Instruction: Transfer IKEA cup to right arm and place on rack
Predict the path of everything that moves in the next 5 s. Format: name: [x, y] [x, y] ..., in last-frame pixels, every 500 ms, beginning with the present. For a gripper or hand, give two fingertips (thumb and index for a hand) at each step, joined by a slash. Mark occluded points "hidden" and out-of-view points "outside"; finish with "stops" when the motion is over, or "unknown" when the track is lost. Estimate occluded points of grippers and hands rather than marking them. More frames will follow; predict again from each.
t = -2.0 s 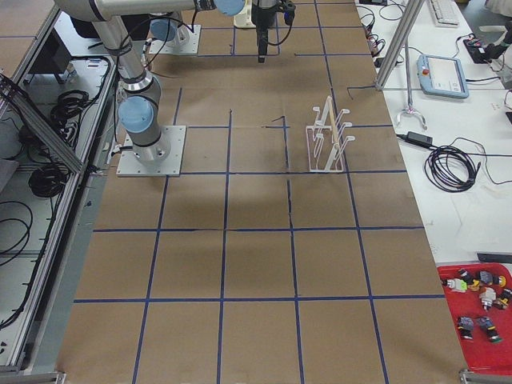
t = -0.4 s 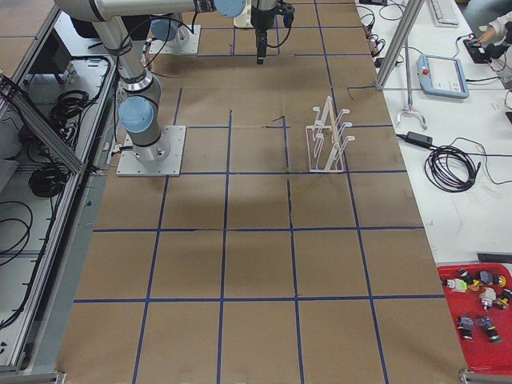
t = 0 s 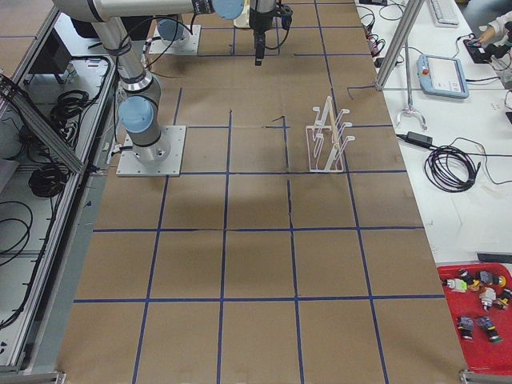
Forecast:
robot's left gripper: outside outside outside outside/[267, 8] [267, 10]/[267, 18] [266, 12]/[266, 20] [266, 14]/[265, 19] [265, 13]/[265, 14] outside outside outside

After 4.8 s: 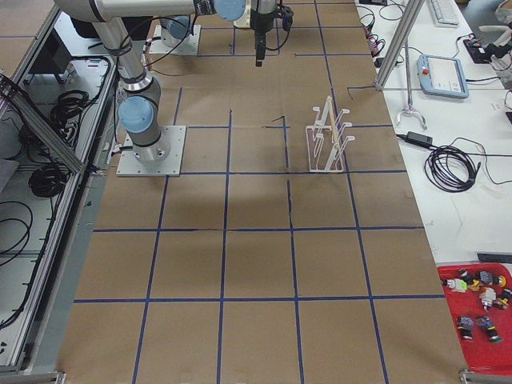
light blue cup: hidden hidden hidden hidden hidden [314, 8] [308, 16] [300, 25] [299, 28] [299, 31] [299, 32]
robot's left gripper: outside outside outside outside outside [307, 4]/[307, 4] [302, 14]/[301, 14] [292, 26]/[292, 26] [291, 32]/[290, 32] stops
robot's right gripper: [258, 50]/[258, 66] [258, 50]/[258, 66] [259, 50]/[259, 66] [264, 50]/[264, 65] [285, 26]/[286, 47] [299, 18]/[292, 41] [301, 22]/[290, 44] [295, 22]/[284, 42] [296, 30]/[283, 48] [300, 37]/[286, 55] [302, 31]/[289, 49]

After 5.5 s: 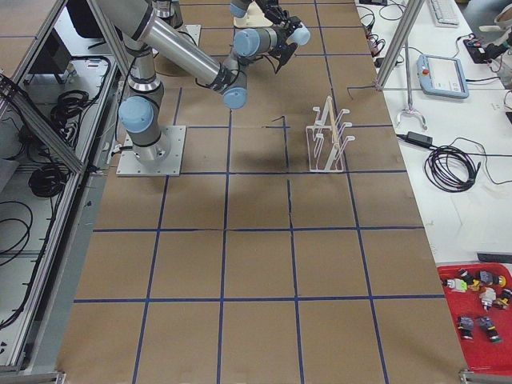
light blue cup: [299, 33] [300, 33] [300, 33] [300, 33] [300, 33] [300, 33] [300, 33] [300, 33] [303, 32] [309, 34] [321, 42]
robot's left gripper: [290, 31]/[290, 31] [291, 30]/[290, 30] [291, 30]/[290, 30] [291, 30]/[290, 30] [291, 30]/[290, 30] [291, 30]/[290, 30] [291, 29]/[291, 29] [297, 26]/[290, 26] [296, 19]/[284, 18] [288, 8]/[278, 5] [292, 3]/[290, 2]
robot's right gripper: [301, 27]/[289, 45] [304, 26]/[292, 44] [305, 26]/[293, 44] [305, 27]/[294, 45] [307, 26]/[295, 43] [306, 26]/[296, 42] [306, 27]/[297, 41] [306, 27]/[297, 40] [307, 26]/[298, 39] [313, 26]/[304, 40] [328, 28]/[322, 45]

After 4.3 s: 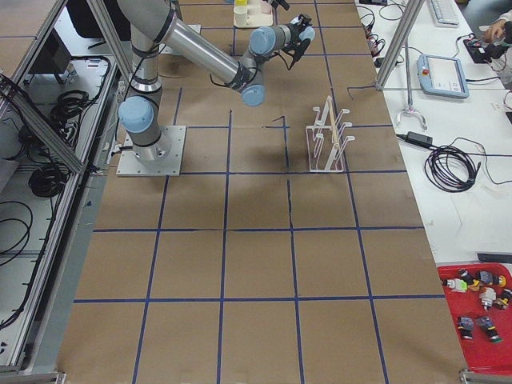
light blue cup: [306, 32] [317, 40] [329, 47] [341, 56] [348, 73] [353, 87] [352, 95] [352, 104] [346, 115] [344, 120] [344, 120]
person's hand: [487, 36]/[486, 42] [485, 37]/[481, 42] [482, 38]/[477, 43] stops
robot's left gripper: [290, 11]/[279, 9] [289, 5]/[285, 3] outside outside outside outside outside outside outside outside/[240, 4] [239, 8]/[240, 16]
robot's right gripper: [310, 25]/[301, 39] [323, 26]/[315, 42] [336, 37]/[334, 56] [344, 51]/[347, 68] [352, 69]/[357, 84] [356, 85]/[361, 99] [357, 94]/[361, 107] [354, 97]/[358, 111] [352, 96]/[357, 112] [352, 92]/[357, 111] [354, 78]/[360, 96]

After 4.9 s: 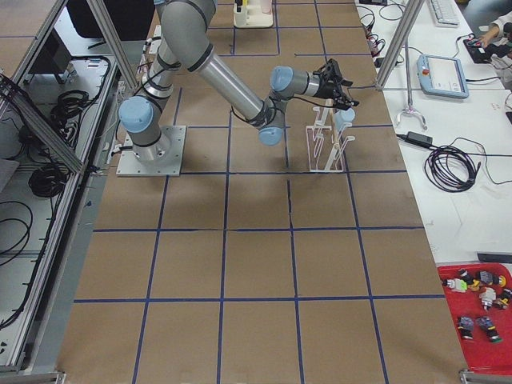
cream white cup: [241, 15] [241, 15] [241, 15] [241, 15] hidden hidden hidden hidden hidden hidden [314, 11]
robot's left gripper: [238, 7]/[240, 15] [241, 12]/[243, 20] [242, 13]/[243, 21] [241, 17]/[242, 19] [246, 10]/[246, 10] outside outside outside outside [312, 4]/[312, 4] [304, 12]/[304, 12]
robot's right gripper: [354, 82]/[359, 101] [347, 46]/[356, 65] [335, 22]/[344, 43] [330, 13]/[336, 38] [327, 12]/[327, 38] [326, 9]/[322, 34] [326, 9]/[321, 34] [326, 9]/[321, 34] [327, 10]/[321, 35] [326, 13]/[319, 36] [327, 15]/[318, 38]

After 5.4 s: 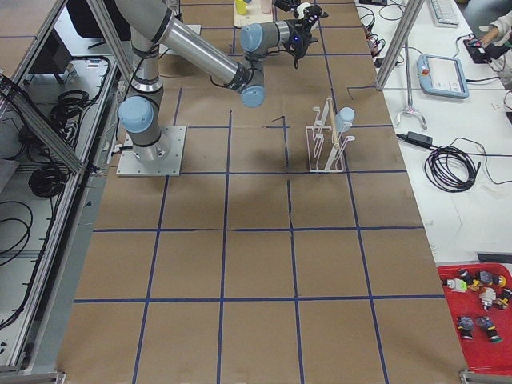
robot's right gripper: [327, 17]/[318, 39] [323, 25]/[313, 46] [317, 34]/[306, 54] [314, 35]/[302, 54] [311, 31]/[300, 50] [311, 27]/[300, 45] [313, 23]/[302, 41] [317, 20]/[305, 38] [318, 19]/[306, 36] stops

